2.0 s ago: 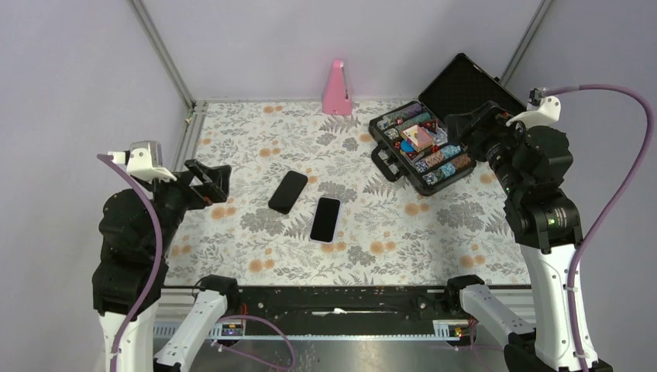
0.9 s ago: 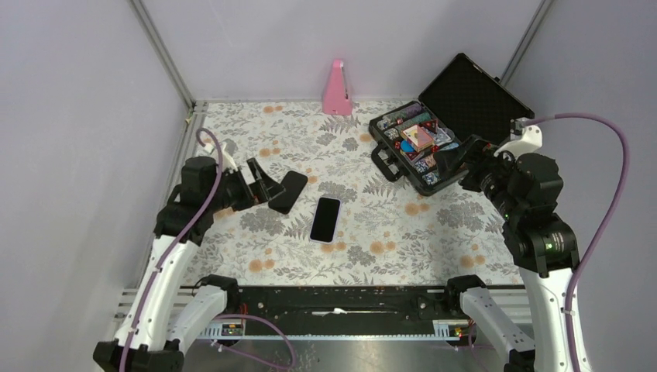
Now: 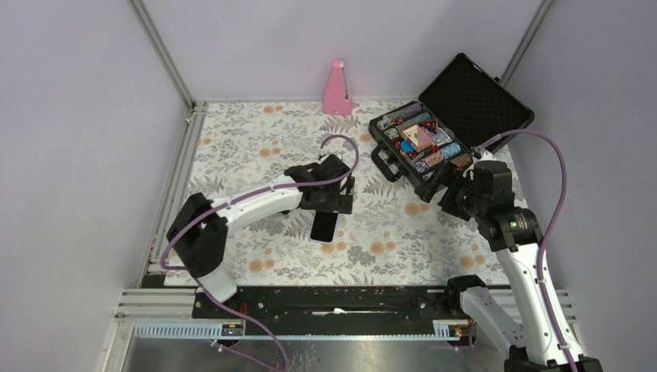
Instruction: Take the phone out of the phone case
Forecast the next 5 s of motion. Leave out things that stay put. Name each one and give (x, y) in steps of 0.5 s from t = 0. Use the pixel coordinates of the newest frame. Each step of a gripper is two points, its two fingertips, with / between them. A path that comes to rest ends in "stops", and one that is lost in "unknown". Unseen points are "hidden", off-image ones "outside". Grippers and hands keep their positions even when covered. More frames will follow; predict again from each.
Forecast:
phone in lilac case: (325, 220) (325, 220) (325, 220) (323, 219) (329, 183) (341, 176) (342, 172) (341, 171) (343, 169) (340, 173) (338, 177)
robot's left gripper: (317, 207)/(346, 210) (311, 215)/(340, 216) (311, 216)/(338, 216) (314, 214)/(335, 214) (320, 180)/(339, 169) (335, 175)/(351, 160) (335, 172)/(351, 156) (337, 172)/(351, 156) (341, 170)/(354, 154) (332, 176)/(345, 160) (330, 178)/(343, 161)
robot's right gripper: (417, 190)/(443, 202) (417, 198)/(443, 211) (417, 206)/(443, 219) (412, 209)/(437, 221) (373, 208)/(388, 212) (350, 188)/(357, 190) (353, 184)/(353, 184) (348, 184)/(348, 184) (346, 183)/(346, 183) (353, 188)/(354, 188) (353, 189)/(358, 190)

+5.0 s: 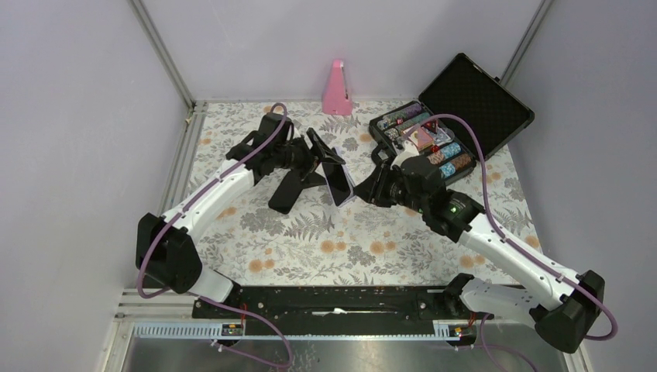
phone in lilac case: (338, 178) (337, 174) (339, 168) (342, 163) (342, 164) (340, 166) (340, 167) (340, 168) (342, 172) (343, 180) (345, 180)
robot's left gripper: (330, 179)/(343, 162) (330, 177)/(341, 158) (331, 170)/(340, 149) (336, 163)/(343, 142) (335, 167)/(342, 145) (331, 171)/(340, 149) (331, 171)/(340, 149) (331, 171)/(340, 149) (335, 173)/(344, 152) (336, 174)/(337, 171) (337, 175)/(338, 172)
robot's right gripper: (353, 190)/(359, 191) (351, 193)/(357, 194) (347, 198)/(350, 198) (357, 208)/(370, 205) (341, 196)/(355, 191) (338, 194)/(349, 186) (338, 196)/(347, 190) (345, 194)/(346, 193) (351, 197)/(352, 194) (360, 195)/(362, 192) (355, 200)/(365, 190)

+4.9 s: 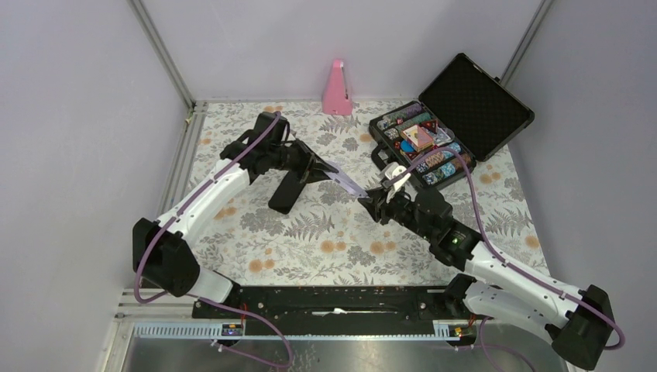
phone in lilac case: (345, 180) (346, 179) (346, 178) (346, 176) (348, 171) (348, 146) (339, 139) (335, 140) (333, 133) (329, 129) (330, 125)
robot's left gripper: (336, 175)/(338, 172) (338, 175)/(340, 172) (339, 174)/(341, 171) (339, 173)/(342, 167) (321, 158)/(334, 139) (301, 148)/(317, 145) (325, 141)/(325, 131) (326, 136)/(326, 134) (324, 127)/(323, 125) stops
robot's right gripper: (357, 198)/(364, 192) (345, 199)/(360, 181) (348, 196)/(360, 179) (357, 182)/(358, 181) (359, 180)/(361, 178) (359, 155)/(361, 155) (348, 149)/(348, 151) (345, 144)/(347, 154) (358, 146)/(357, 153) (353, 139)/(353, 139) (352, 135)/(352, 135)

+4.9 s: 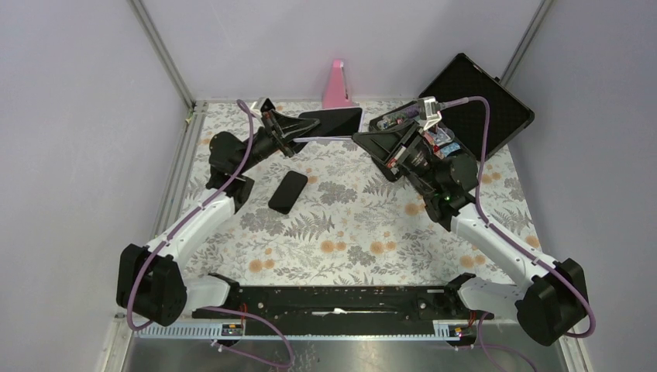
phone in lilac case: (328, 124) (339, 127) (349, 130) (349, 130) (343, 125) (346, 113) (352, 106) (360, 107) (362, 130) (362, 139) (362, 139)
robot's left gripper: (323, 124)/(322, 122) (340, 127)/(339, 124) (342, 126)/(340, 123) (341, 127)/(340, 124) (338, 122)/(336, 119) (338, 115)/(336, 113) (346, 108)/(345, 105) (353, 105)/(352, 103) (360, 135)/(359, 132) stops
robot's right gripper: (351, 135)/(351, 135) (348, 149)/(348, 149) (367, 153)/(366, 149) (367, 139)/(368, 142) (365, 133)/(365, 133) (363, 123)/(362, 123) (371, 120)/(370, 119) (376, 122)/(374, 121) (367, 133)/(367, 134) stops

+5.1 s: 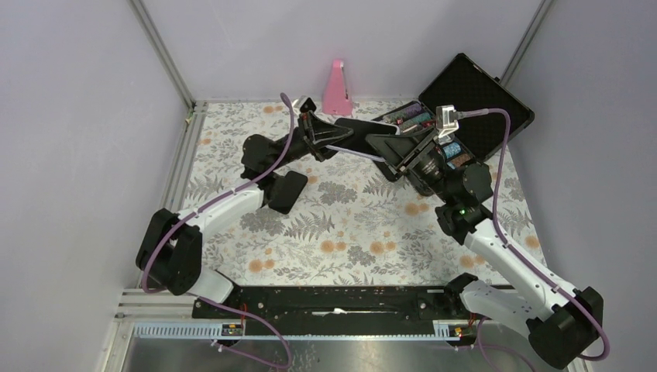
phone in lilac case: (362, 140) (359, 116) (360, 128) (363, 133) (363, 132) (360, 122) (355, 113) (366, 121) (358, 121) (350, 122) (348, 118)
robot's left gripper: (356, 133)/(354, 131) (354, 115)/(352, 112) (354, 124)/(353, 121) (356, 128)/(355, 126) (355, 127)/(353, 124) (353, 117)/(351, 114) (350, 109)/(348, 107) (359, 113)/(357, 111) (348, 113)/(347, 110) (344, 116)/(343, 113) (340, 113)/(338, 110)
robot's right gripper: (366, 135)/(364, 133) (365, 115)/(360, 112) (367, 126)/(362, 123) (376, 142)/(372, 140) (375, 142)/(374, 142) (374, 130)/(372, 128) (370, 138)/(366, 129) (360, 152)/(353, 138) (379, 156)/(375, 140) (378, 116)/(374, 121) (379, 109)/(375, 113)

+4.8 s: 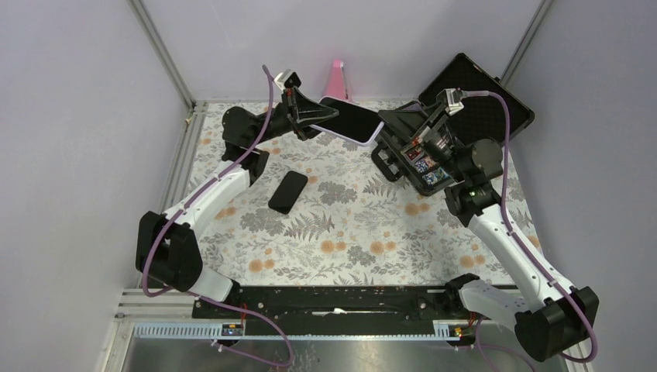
phone in lilac case: (347, 120) (351, 114) (356, 111) (360, 109) (359, 102) (354, 103) (349, 116) (345, 124) (345, 132) (355, 150) (363, 162)
robot's left gripper: (340, 114)/(339, 111) (341, 109)/(340, 107) (348, 108)/(347, 106) (354, 104)/(352, 102) (357, 98)/(355, 96) (355, 82)/(353, 80) (366, 108)/(365, 106) (357, 114)/(357, 112) (351, 148)/(361, 130) (317, 148)/(338, 145) (340, 161)/(358, 179)
robot's right gripper: (379, 111)/(376, 114) (380, 100)/(375, 104) (386, 99)/(380, 104) (392, 100)/(384, 104) (393, 98)/(386, 101) (364, 118)/(362, 121) (357, 144)/(358, 145) (348, 143)/(349, 146) (349, 149)/(349, 149) (360, 166)/(360, 166) (365, 180)/(365, 180)

